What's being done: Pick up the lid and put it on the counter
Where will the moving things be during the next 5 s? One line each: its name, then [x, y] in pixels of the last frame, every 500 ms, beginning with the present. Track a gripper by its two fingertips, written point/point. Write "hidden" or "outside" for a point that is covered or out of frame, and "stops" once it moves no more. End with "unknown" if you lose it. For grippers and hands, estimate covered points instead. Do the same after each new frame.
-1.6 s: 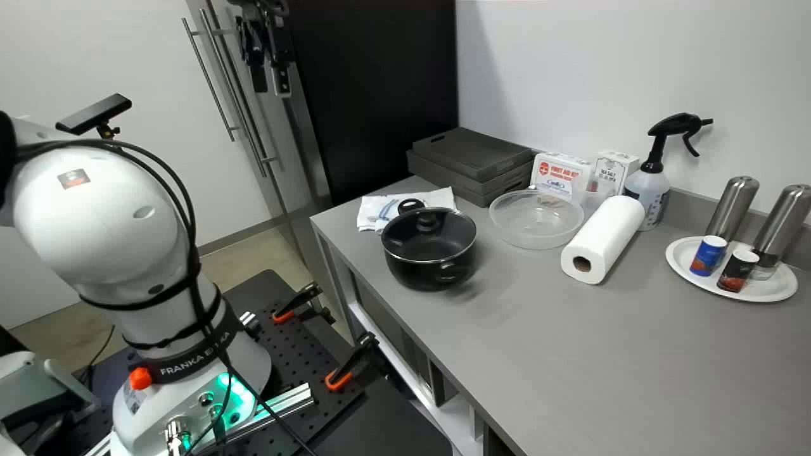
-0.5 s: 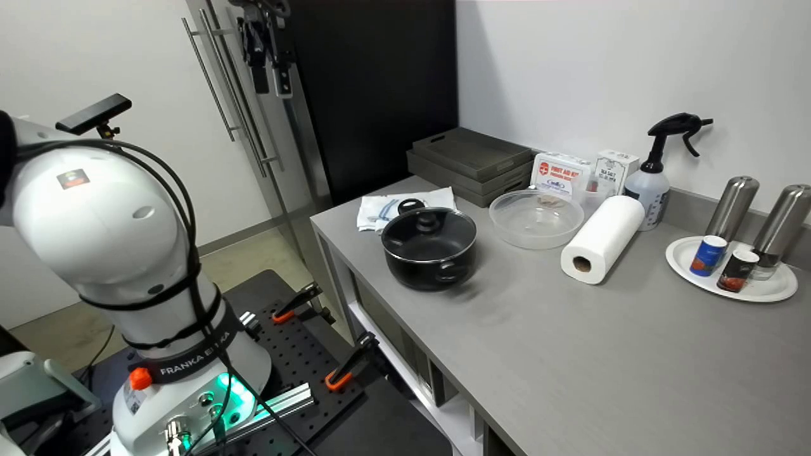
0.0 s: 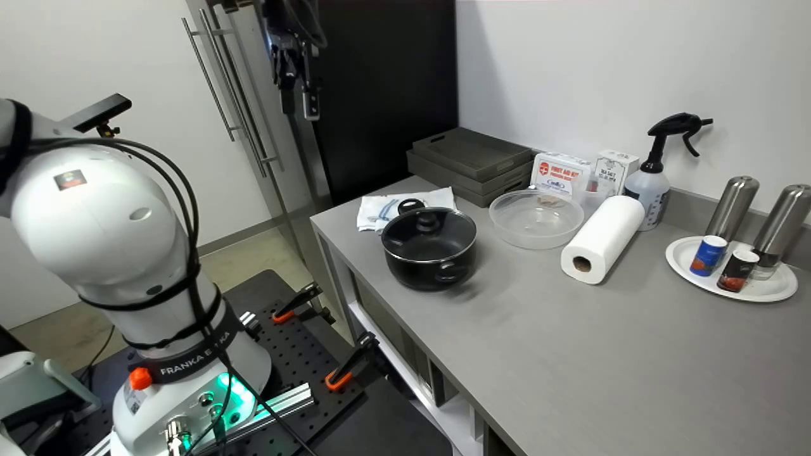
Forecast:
gripper: [314, 118]/[293, 114] [352, 129]/[328, 125] [387, 145]/[362, 139] [415, 160]/[389, 155] [434, 174]/[408, 167] [444, 186]/[419, 178] [452, 198]/[428, 189] [449, 208]/[426, 198] [442, 215]/[419, 203] [439, 223]/[415, 212] [437, 227]/[414, 215]

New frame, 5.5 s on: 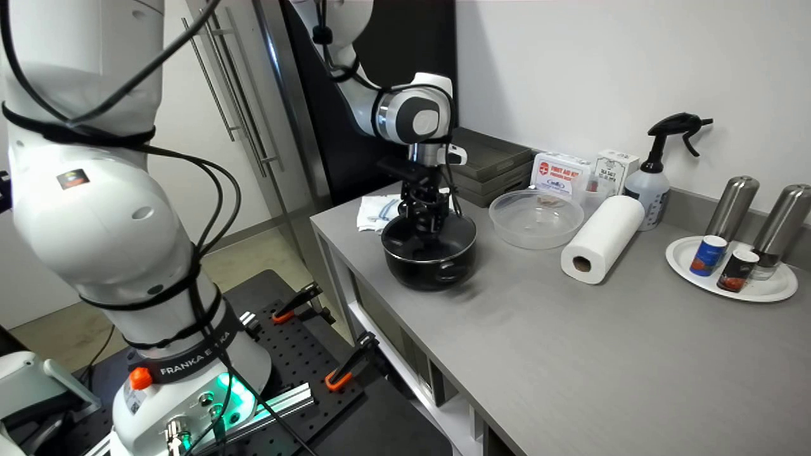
glass lid with black knob: [428, 234] [428, 234] [428, 234] [427, 233] [426, 231] [425, 222] [427, 209] [445, 204] [468, 200] [489, 196] [508, 198]
gripper: [435, 231]/[412, 219] [434, 229]/[411, 217] [433, 227]/[415, 218] [431, 226]/[419, 219] [431, 225]/[419, 219] [428, 216]/[415, 210] [430, 202]/[417, 196] [447, 195]/[434, 189] [470, 191]/[457, 184] [492, 187]/[479, 178] [510, 190]/[499, 179]

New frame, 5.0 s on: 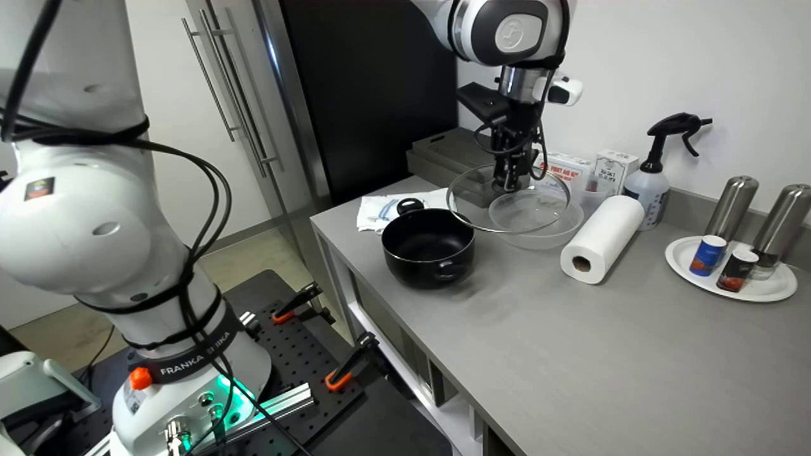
glass lid with black knob: [508, 198] [517, 197] [526, 196] [532, 200] [531, 214] [541, 226] [552, 238] [553, 255] [553, 270] stops
gripper: [510, 190]/[499, 179] [522, 191]/[515, 176] [528, 191]/[526, 176] [528, 193]/[529, 177] [524, 210]/[527, 195] [533, 221]/[537, 207] [545, 232]/[550, 218] [547, 248]/[553, 236] [542, 263]/[548, 251] stops

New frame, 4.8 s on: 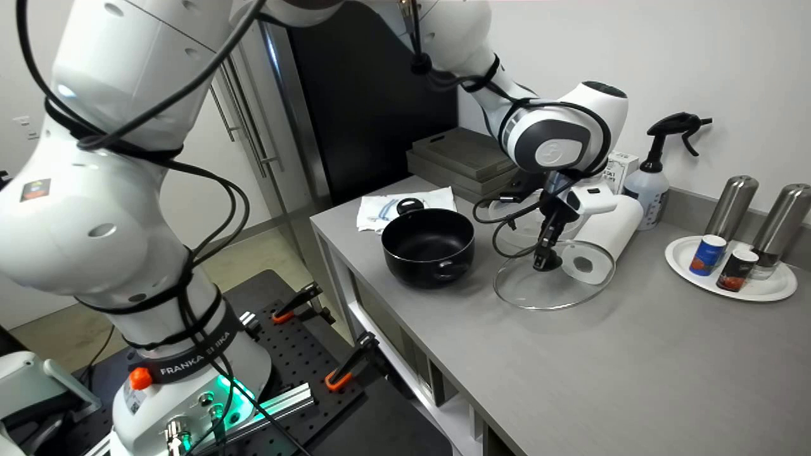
glass lid with black knob: [553, 274] [546, 271] [539, 276] [531, 292] [525, 300] [519, 305] [521, 312] [524, 313] stops
gripper: [539, 267]/[544, 255] [536, 263]/[541, 250] [528, 269]/[534, 256] [520, 283]/[526, 270] [514, 291]/[521, 278] [508, 297]/[514, 285] [511, 305]/[518, 292] [516, 306]/[523, 292] stops

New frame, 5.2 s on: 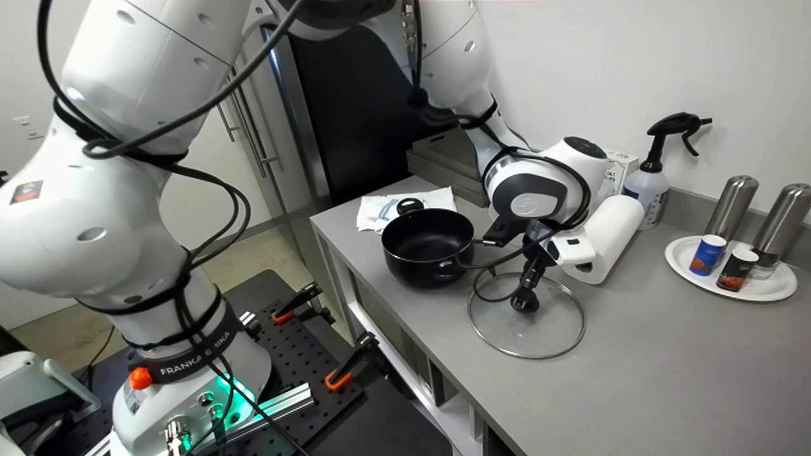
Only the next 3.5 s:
gripper: [519, 306]/[528, 286] [520, 305]/[532, 281] [522, 303]/[533, 278] [526, 284]/[534, 257] [522, 262]/[527, 233] [512, 241]/[509, 209] [493, 218]/[480, 186] [480, 206]/[462, 174]

